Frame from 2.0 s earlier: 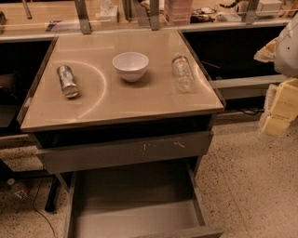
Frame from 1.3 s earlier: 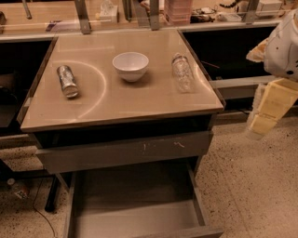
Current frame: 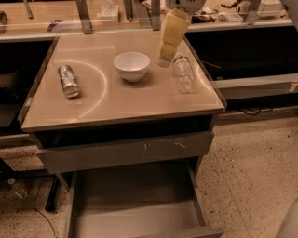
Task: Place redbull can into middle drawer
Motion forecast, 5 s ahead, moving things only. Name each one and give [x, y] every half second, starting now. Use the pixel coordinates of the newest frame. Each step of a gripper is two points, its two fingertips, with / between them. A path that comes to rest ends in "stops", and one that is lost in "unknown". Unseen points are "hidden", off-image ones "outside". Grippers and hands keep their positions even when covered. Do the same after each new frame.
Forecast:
robot gripper with yellow fingers: [163, 65]/[170, 12] [154, 60]/[161, 10] [139, 57]/[147, 8] [122, 55]/[132, 7] [105, 53]/[116, 6] [81, 69]/[88, 24] [70, 78]/[77, 33] [69, 79]/[76, 34] [67, 80]/[75, 35] [63, 82]/[74, 39] [53, 87]/[71, 47]

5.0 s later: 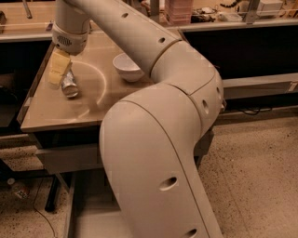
silver and blue Red Bull can: [68, 82] [68, 82] [68, 82] [68, 82] [68, 82] [68, 82] [68, 82] [68, 81] [63, 79] stops
robot gripper with yellow fingers: [53, 87]/[71, 47] [52, 88]/[71, 48] [47, 92]/[70, 54] [46, 94]/[73, 60] [47, 95]/[75, 62] [49, 97]/[78, 68] [50, 99]/[79, 73] [54, 98]/[75, 75] [62, 93]/[68, 78] [64, 91]/[67, 80] [64, 91]/[67, 80]

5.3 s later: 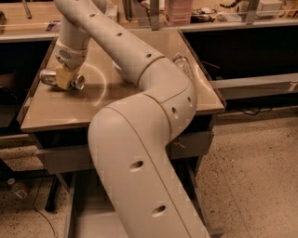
silver and blue Red Bull can: [62, 79] [67, 83] [74, 93] [76, 95] [80, 100] [93, 120] [103, 134] [107, 147] [112, 159] [125, 181] [138, 191]
robot gripper with yellow fingers: [65, 91]/[68, 79] [67, 94]/[71, 83] [73, 105]/[78, 93] [74, 107]/[80, 95] [78, 114]/[85, 100] [89, 134]/[98, 119] [98, 149]/[108, 133] [101, 162]/[112, 145] [104, 174]/[117, 158] [117, 195]/[130, 179] [130, 202]/[142, 189]

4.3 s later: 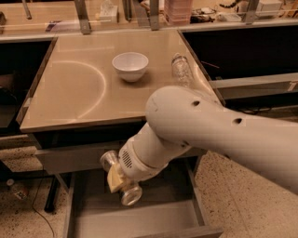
silver and blue Red Bull can: [121, 178] [134, 187] [139, 192] [140, 195] [141, 198] [141, 200] [139, 202] [137, 203] [135, 203] [132, 203] [131, 202]
robot gripper with yellow fingers: [113, 192]/[126, 176] [126, 199]/[138, 186] [131, 203]/[142, 190] [132, 204]/[143, 193] [133, 205]/[144, 196] [133, 207]/[144, 198] [132, 208]/[142, 200] [130, 207]/[139, 201] [127, 207]/[137, 202] [125, 207]/[135, 202] [124, 207]/[134, 202]

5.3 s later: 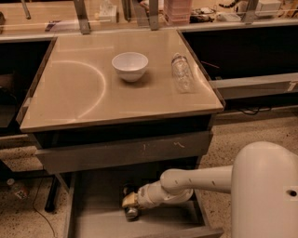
silver and blue Red Bull can: [130, 202] [130, 202] [130, 202] [116, 204] stops
robot gripper with yellow fingers: [123, 206]/[133, 202] [123, 206]/[133, 202] [123, 206]/[133, 202] [112, 199]/[134, 205] [112, 196]/[134, 205] [112, 197]/[135, 206] [112, 195]/[136, 205] [112, 190]/[132, 200] [111, 196]/[129, 204] [112, 202]/[131, 208] [120, 202]/[139, 210]

